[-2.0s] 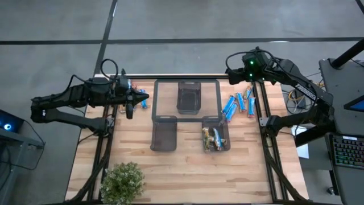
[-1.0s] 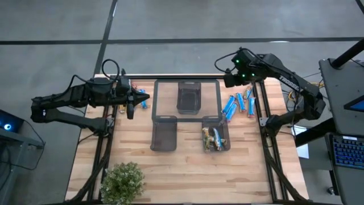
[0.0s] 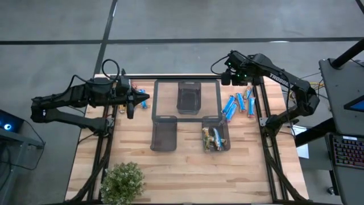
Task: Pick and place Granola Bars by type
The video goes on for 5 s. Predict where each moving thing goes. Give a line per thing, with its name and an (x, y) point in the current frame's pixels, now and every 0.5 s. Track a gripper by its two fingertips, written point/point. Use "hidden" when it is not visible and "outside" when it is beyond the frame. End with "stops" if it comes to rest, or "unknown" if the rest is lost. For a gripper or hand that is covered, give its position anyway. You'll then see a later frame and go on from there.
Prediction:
robot's right gripper: (235, 84)/(235, 84) (236, 91)/(242, 92) (233, 96)/(242, 99) (231, 104)/(239, 107) (230, 108)/(238, 112) (230, 110)/(237, 113) (229, 111)/(236, 115) (231, 113)/(237, 117) (232, 114)/(236, 116) (233, 114)/(235, 115) (232, 112)/(234, 112)

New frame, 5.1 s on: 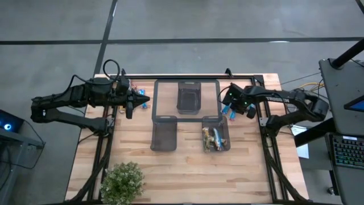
blue wrapped granola bar: (234, 110) (231, 104) (223, 96) (216, 94) (212, 92) (204, 89) (185, 95) (175, 112) (168, 125) (168, 125) (165, 130)
robot's left gripper: (150, 98)/(150, 98) (150, 99)/(150, 99) (150, 98)/(150, 98) (147, 97)/(147, 97) (143, 96)/(143, 96) (143, 95)/(143, 95) (139, 94)/(139, 94) (137, 96)/(137, 96) stops
robot's right gripper: (232, 111)/(234, 112) (231, 105)/(232, 106) (220, 95)/(221, 96) (212, 94)/(213, 95) (209, 91)/(209, 92) (200, 88)/(201, 88) (183, 95)/(183, 94) (170, 115)/(172, 115) (165, 124)/(167, 124) (165, 125)/(167, 125) (162, 129)/(163, 130)

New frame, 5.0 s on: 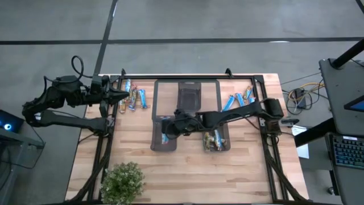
blue wrapped granola bar: (165, 130) (164, 131) (166, 133) (168, 135) (169, 136) (169, 137) stops
robot's right gripper: (162, 129)/(163, 130) (161, 131)/(162, 131) (164, 131)/(165, 132) (165, 134)/(166, 134) (167, 135)/(169, 135) (167, 135)/(169, 135) (167, 135)/(170, 137) (166, 135)/(171, 137) (168, 136)/(169, 136) (169, 136)/(169, 136) (168, 132)/(168, 132)

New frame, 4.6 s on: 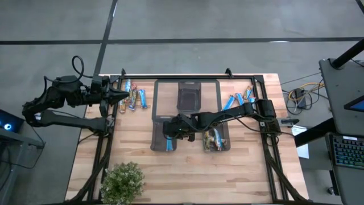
robot's left gripper: (137, 96)/(137, 96) (137, 96)/(137, 96) (137, 96)/(137, 96) (137, 96)/(137, 96) (137, 94)/(137, 94) (137, 88)/(138, 90) (143, 84)/(147, 92) (141, 75)/(148, 81) (139, 72)/(147, 75) (138, 80)/(146, 83) (140, 85)/(148, 87)
robot's right gripper: (169, 136)/(169, 136) (168, 129)/(168, 129) (174, 116)/(174, 116) (192, 103)/(192, 103) (210, 95)/(210, 95) (221, 94)/(221, 94) (234, 89)/(234, 89) (244, 85)/(244, 85) (240, 90)/(240, 90) (237, 94)/(237, 94) (236, 95)/(236, 95)

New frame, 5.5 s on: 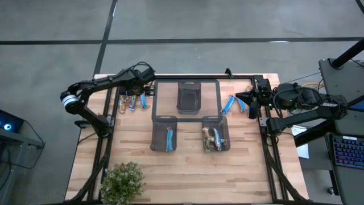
blue wrapped granola bar: (143, 99) (143, 99) (143, 99) (143, 99) (143, 99) (143, 99) (144, 99) (144, 99) (148, 90) (152, 81) (161, 74)
robot's left gripper: (137, 94)/(145, 94) (139, 98)/(146, 97) (139, 101)/(147, 99) (140, 100)/(147, 99) (140, 101)/(147, 100) (141, 101)/(147, 101) (143, 102)/(146, 101) (143, 102)/(145, 101) (145, 98)/(148, 98) (152, 84)/(154, 84) (160, 74)/(162, 75)

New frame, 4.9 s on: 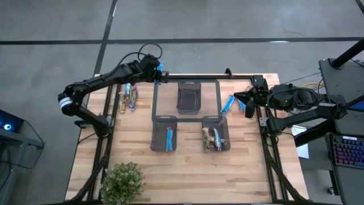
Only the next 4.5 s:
blue wrapped granola bar: (159, 73) (166, 76) (174, 84) (177, 85) (178, 85) (178, 85) (179, 84) (180, 83) (181, 83) (185, 82)
robot's left gripper: (159, 75)/(161, 76) (165, 78)/(167, 78) (173, 86)/(175, 87) (178, 88)/(180, 88) (179, 87)/(181, 87) (179, 87)/(181, 87) (179, 86)/(181, 87) (180, 85)/(182, 86) (181, 85)/(183, 85) (186, 84)/(188, 84)

